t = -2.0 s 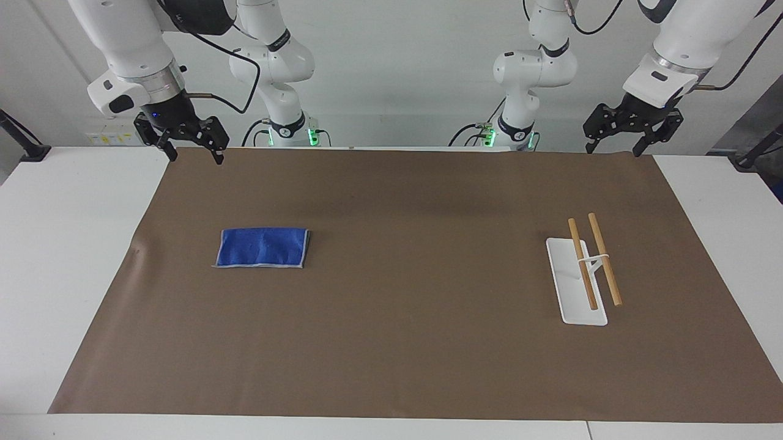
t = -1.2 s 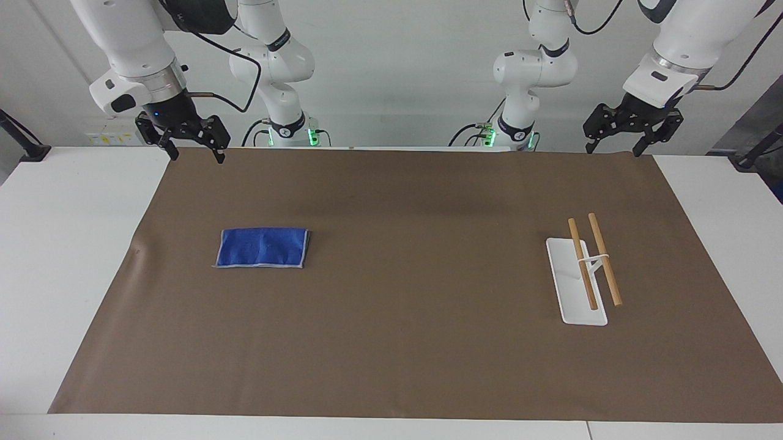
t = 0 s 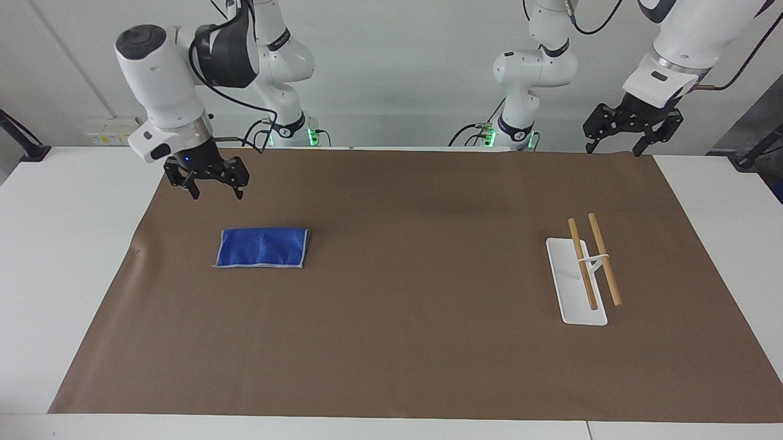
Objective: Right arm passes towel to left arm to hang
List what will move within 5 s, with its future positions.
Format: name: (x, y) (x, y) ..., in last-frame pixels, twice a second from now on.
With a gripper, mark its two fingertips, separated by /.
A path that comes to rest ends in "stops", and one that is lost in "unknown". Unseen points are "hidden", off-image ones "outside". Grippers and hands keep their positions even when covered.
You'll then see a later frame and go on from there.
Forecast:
blue towel: (262, 247) (262, 247) (262, 247) (262, 247) (262, 247) (263, 250) (267, 258) (295, 258) (312, 256) (354, 233) (395, 192)
robot's left gripper: (591, 150)/(635, 152) (591, 150)/(635, 152) (591, 150)/(635, 152) (591, 150)/(635, 152) (591, 150)/(635, 152) (591, 150)/(635, 152) (591, 150)/(635, 152) (589, 147)/(632, 149) (577, 156)/(621, 159) (538, 159)/(576, 165) (499, 167)/(524, 171)
robot's right gripper: (198, 196)/(238, 196) (232, 248)/(268, 246) (241, 259)/(275, 254) (245, 257)/(278, 252) (248, 257)/(278, 252) (262, 257)/(267, 256) (265, 260)/(266, 260) (285, 254)/(287, 253) (323, 242)/(324, 242) (360, 212)/(361, 211) (381, 188)/(382, 187)

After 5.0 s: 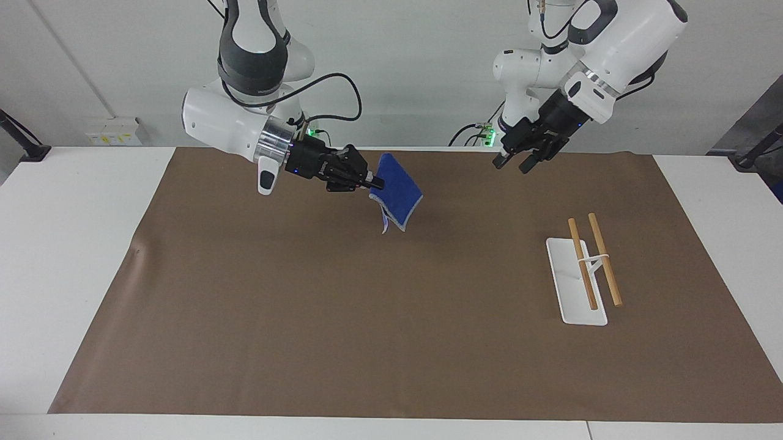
blue towel: (396, 191) (420, 175) (423, 175) (423, 175) (427, 174) (431, 175) (432, 194) (460, 204) (481, 214) (505, 225) (558, 252)
robot's left gripper: (498, 167)/(523, 171) (459, 168)/(474, 169) (434, 166)/(443, 162) (431, 175)/(431, 170) (440, 192)/(435, 188) (446, 196)/(446, 196) (451, 198)/(451, 198) (470, 204)/(470, 204) (498, 215)/(497, 215) (541, 232)/(540, 232) (592, 256)/(591, 256)
robot's right gripper: (382, 188)/(382, 187) (407, 172)/(407, 171) (412, 172)/(412, 171) (412, 172)/(413, 171) (415, 172)/(415, 171) (415, 172)/(415, 171) (406, 181)/(412, 173) (352, 207)/(378, 191) (283, 227)/(321, 219) (236, 204)/(278, 200) (188, 158)/(232, 159)

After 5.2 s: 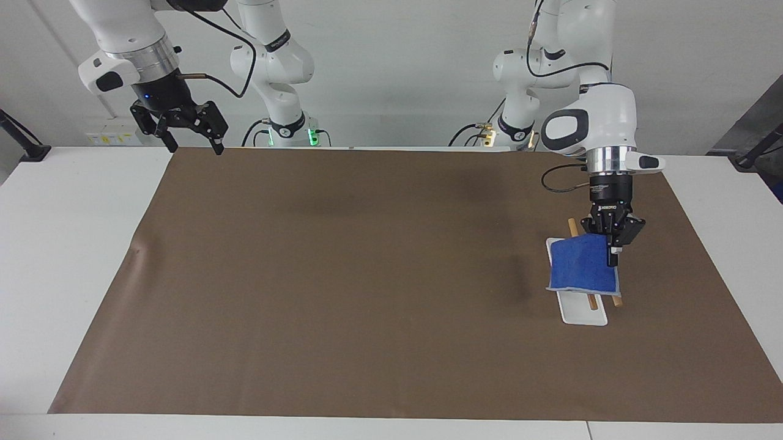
blue towel: (584, 264) (596, 266) (613, 272) (605, 277) (591, 277) stops
robot's left gripper: (613, 265)/(612, 265) (649, 271)/(648, 271) (667, 271)/(666, 271) (696, 267)/(660, 263) (715, 265)/(673, 261) (692, 269)/(650, 263) (685, 249)/(644, 246) (633, 242)/(620, 234) (594, 219)/(625, 214) (594, 195)/(637, 196) (581, 168)/(626, 172)

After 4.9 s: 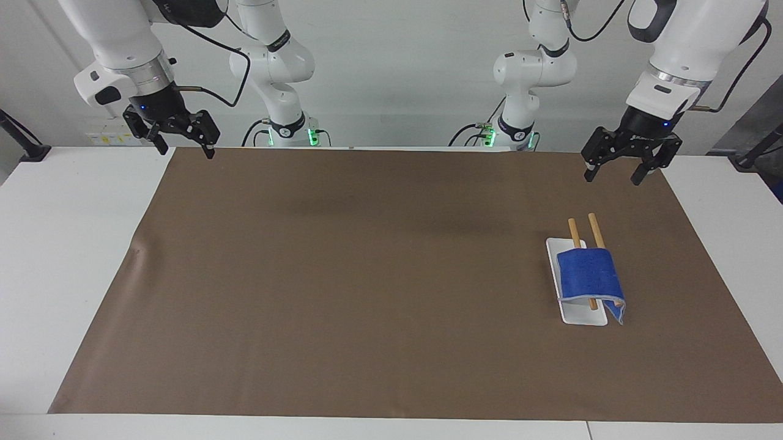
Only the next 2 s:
robot's left gripper: (583, 172)/(627, 176) (586, 156)/(631, 161) stops

